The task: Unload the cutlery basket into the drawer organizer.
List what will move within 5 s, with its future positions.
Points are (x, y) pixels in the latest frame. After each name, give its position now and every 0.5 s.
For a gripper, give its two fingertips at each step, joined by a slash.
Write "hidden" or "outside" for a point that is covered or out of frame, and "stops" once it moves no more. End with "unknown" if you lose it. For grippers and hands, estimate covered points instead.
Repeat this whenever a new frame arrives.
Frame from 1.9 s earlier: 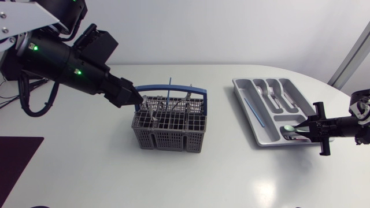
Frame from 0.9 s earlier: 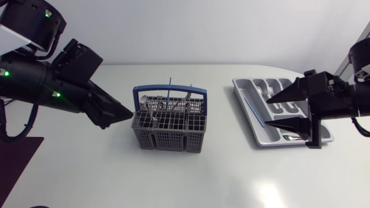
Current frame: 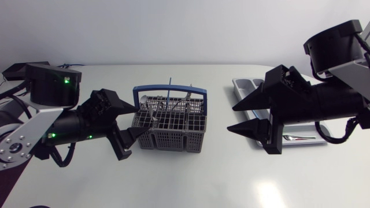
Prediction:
metal fork: (153, 118) (153, 118) (153, 118) (154, 118) (153, 116) (151, 112) (149, 108) (147, 107) (145, 105) (144, 102) (141, 100)
robot's left gripper: (139, 114)/(149, 134) (145, 115)/(155, 134) (153, 114)/(159, 128) (156, 118)/(159, 124) (155, 114)/(158, 120) (150, 107)/(153, 114) (148, 106)/(150, 113) (143, 104)/(144, 112) (141, 101)/(143, 109) (140, 99)/(142, 107) (138, 95)/(139, 103)
robot's right gripper: (226, 131)/(232, 111) (227, 138)/(233, 117) (227, 140)/(233, 119) (228, 141)/(234, 119) (228, 141)/(235, 119) (228, 141)/(235, 118) (226, 143)/(232, 120) (223, 146)/(229, 122) (214, 154)/(219, 127) (191, 152)/(198, 127) (176, 149)/(184, 125)

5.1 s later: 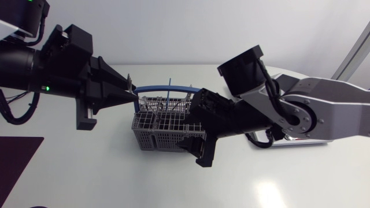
metal fork: (140, 99) (150, 112) (154, 133) (156, 142) (157, 146) (157, 148) (157, 150) (159, 153) (185, 144) (232, 119) (266, 98)
robot's left gripper: (136, 95)/(138, 103) (144, 106)/(145, 115) (147, 127)/(146, 137) (148, 137)/(146, 148) (148, 139)/(146, 150) (148, 140)/(146, 151) (147, 143)/(145, 154) (149, 139)/(145, 157) (140, 98)/(141, 127) (131, 80)/(141, 103) (134, 82)/(146, 105)
robot's right gripper: (175, 148)/(184, 124) (177, 161)/(182, 128) (172, 171)/(172, 131) (155, 174)/(155, 136) (154, 167)/(154, 145) (153, 160)/(153, 149) (152, 157)/(152, 155) (153, 157)/(153, 156) (177, 152)/(177, 151) (238, 116)/(238, 116) (274, 93)/(274, 93)

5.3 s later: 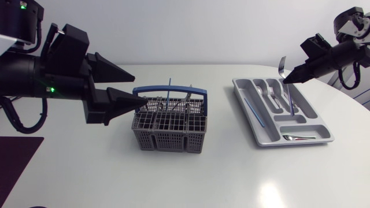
metal fork: (287, 86) (283, 86) (283, 87) (282, 89) (276, 95) stops
round-bowled metal spoon: (149, 107) (149, 107) (149, 107) (149, 107) (149, 107) (149, 107) (149, 107) (149, 107) (149, 106) (151, 104) (156, 104)
robot's left gripper: (136, 84)/(148, 109) (134, 85)/(147, 110) (135, 85)/(147, 111) (134, 85)/(147, 111) (135, 85)/(148, 111) (133, 84)/(146, 111) (129, 101)/(143, 127) (139, 126)/(144, 136) (143, 137)/(143, 138) (138, 134)/(138, 134) (131, 129)/(131, 130)
robot's right gripper: (283, 84)/(283, 84) (280, 82)/(281, 82) (284, 82)/(285, 82) (281, 91)/(281, 91) (278, 95)/(283, 95) (275, 90)/(286, 88) (246, 85)/(258, 80) (220, 91)/(224, 88) (204, 96)/(205, 96) (195, 113)/(195, 113) (215, 105)/(215, 105)

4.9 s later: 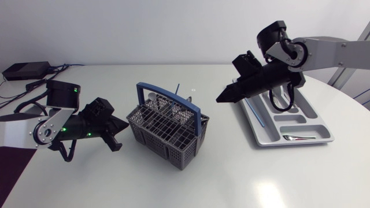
round-bowled metal spoon: (156, 104) (161, 103) (166, 101) (167, 101) (167, 101) (167, 101) hidden hidden hidden hidden hidden
robot's left gripper: (129, 129)/(129, 129) (136, 127)/(136, 127) (141, 120)/(141, 120) (138, 106)/(138, 106) (159, 121)/(159, 121) (191, 121)/(193, 132) (204, 126)/(205, 143) (206, 127)/(204, 142) (203, 127)/(202, 136) (201, 131)/(201, 132) (204, 127)/(204, 127)
robot's right gripper: (216, 102)/(216, 102) (205, 118)/(205, 118) (212, 123)/(212, 123) (228, 127)/(230, 124) (231, 139)/(237, 130) (242, 143)/(247, 134) (249, 148)/(255, 138) (252, 147)/(258, 137) (252, 149)/(258, 139) stops

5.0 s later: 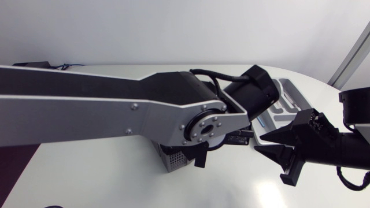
round-bowled metal spoon: hidden hidden (227, 105) (232, 108) (237, 112) (238, 115) (240, 118) (240, 118) (268, 120) (285, 126) (294, 129)
robot's left gripper: (204, 127)/(204, 127) (202, 111)/(202, 111) (208, 95)/(208, 95) (225, 86)/(225, 86) (233, 105)/(233, 105) (227, 107)/(227, 107) (228, 106)/(228, 106) (223, 91)/(238, 105) (207, 78)/(231, 99) (188, 86)/(209, 108) (185, 86)/(206, 108)
robot's right gripper: (253, 149)/(259, 139) (253, 149)/(259, 139) (254, 147)/(261, 134) (252, 131)/(263, 115) (237, 119)/(249, 104) (236, 118)/(244, 108) (238, 115)/(239, 114) (237, 121)/(237, 121) (266, 118)/(266, 118) (281, 130)/(281, 130) (302, 127)/(302, 127)

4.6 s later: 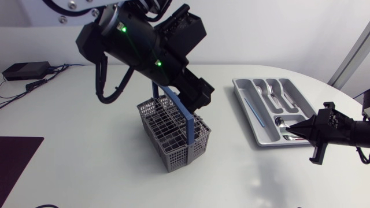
gray cutlery basket with blue handle: (173, 128) (173, 128) (173, 128) (173, 128) (173, 128) (173, 128) (173, 128) (171, 127) (165, 124) stops
round-bowled metal spoon: (288, 127) (295, 129) (299, 130) stops
robot's left gripper: (187, 87)/(208, 109) (185, 86)/(206, 108) (179, 83)/(201, 105) (167, 82)/(188, 104) (129, 94)/(149, 112) (118, 114)/(136, 130) (129, 121)/(141, 133) (138, 117)/(142, 121) (142, 101)/(145, 104) (129, 95)/(133, 98) (118, 110)/(122, 114)
robot's right gripper: (285, 131)/(285, 130) (302, 127)/(302, 127) (296, 129)/(296, 129) (297, 135)/(297, 124) (277, 128)/(280, 108) (230, 132)/(236, 113) (216, 124)/(217, 121) (204, 130)/(204, 130) (181, 138)/(181, 138) (190, 120)/(190, 120) (203, 111)/(204, 109)

